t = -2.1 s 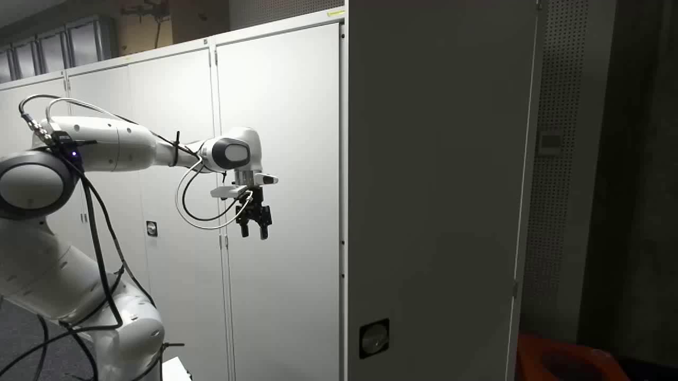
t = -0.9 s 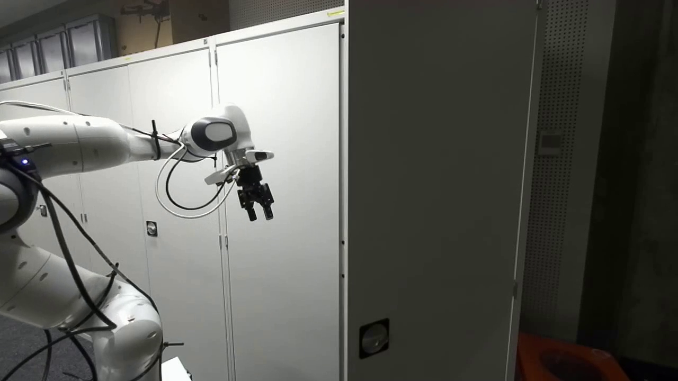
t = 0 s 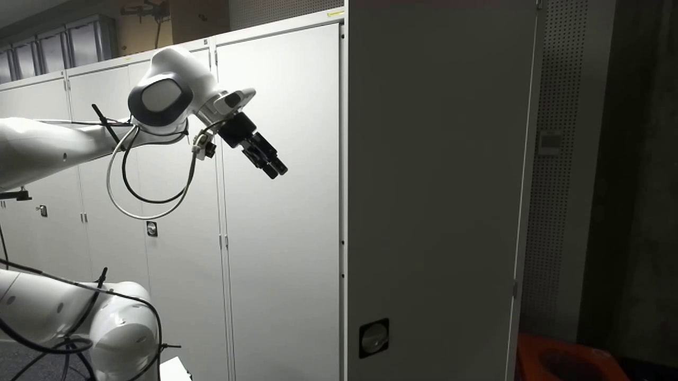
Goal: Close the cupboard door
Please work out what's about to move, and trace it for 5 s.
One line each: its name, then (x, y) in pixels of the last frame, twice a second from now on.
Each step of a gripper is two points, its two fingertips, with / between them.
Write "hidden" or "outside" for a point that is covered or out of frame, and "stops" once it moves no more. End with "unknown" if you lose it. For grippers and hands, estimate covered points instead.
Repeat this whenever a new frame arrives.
grey cupboard door with round knob: (436, 188) (436, 188) (436, 188) (436, 188) (436, 188) (435, 188) (429, 188) (425, 188) stops
gripper: (287, 173)/(278, 178) (298, 160)/(292, 166) (323, 151)/(316, 158) (342, 148)/(330, 158) (352, 137)/(336, 147) (360, 143)/(341, 151) (353, 142)/(334, 151) (346, 142)/(326, 152) (344, 143)/(324, 152) (341, 143)/(325, 151) (336, 145)/(326, 149)

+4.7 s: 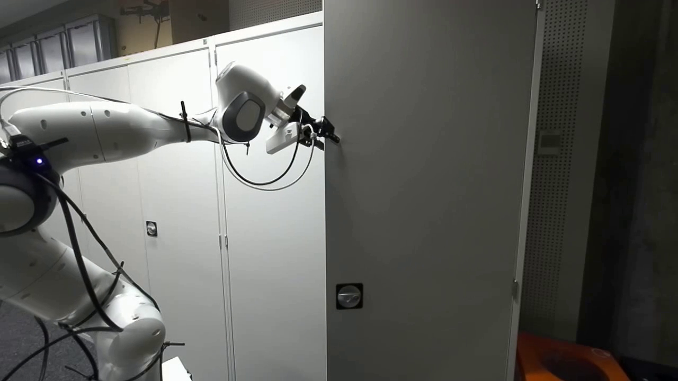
gripper: (339, 144)/(327, 150) (334, 145)/(325, 149) (324, 146)/(323, 146) (326, 147)/(326, 147) (308, 157)/(308, 157) (282, 166)/(282, 166) (275, 167)/(274, 167) (293, 166)/(293, 166) (323, 164)/(323, 164) (338, 167)/(337, 167) (342, 168)/(341, 168)

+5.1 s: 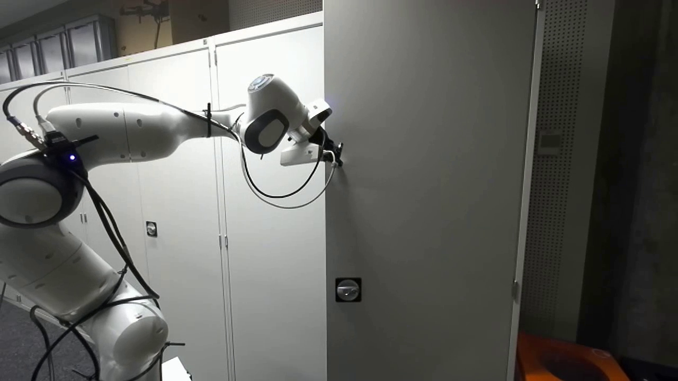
gripper: (342, 167)/(341, 167) (341, 162)/(341, 162) (342, 160)/(342, 160) (342, 160)/(342, 160) (345, 163)/(345, 163) (351, 164)/(351, 164) (357, 169)/(357, 169) (358, 169)/(358, 169) (361, 174)/(361, 174) stops

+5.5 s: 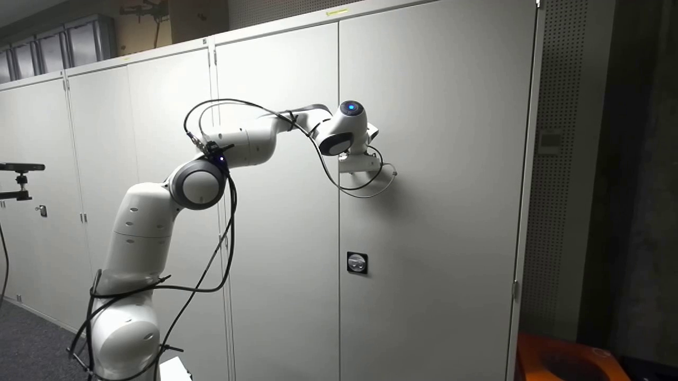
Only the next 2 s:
gripper: (366, 174)/(352, 175) (366, 175)/(344, 177) (355, 186)/(333, 189) (341, 201)/(316, 202) (328, 222)/(303, 219)

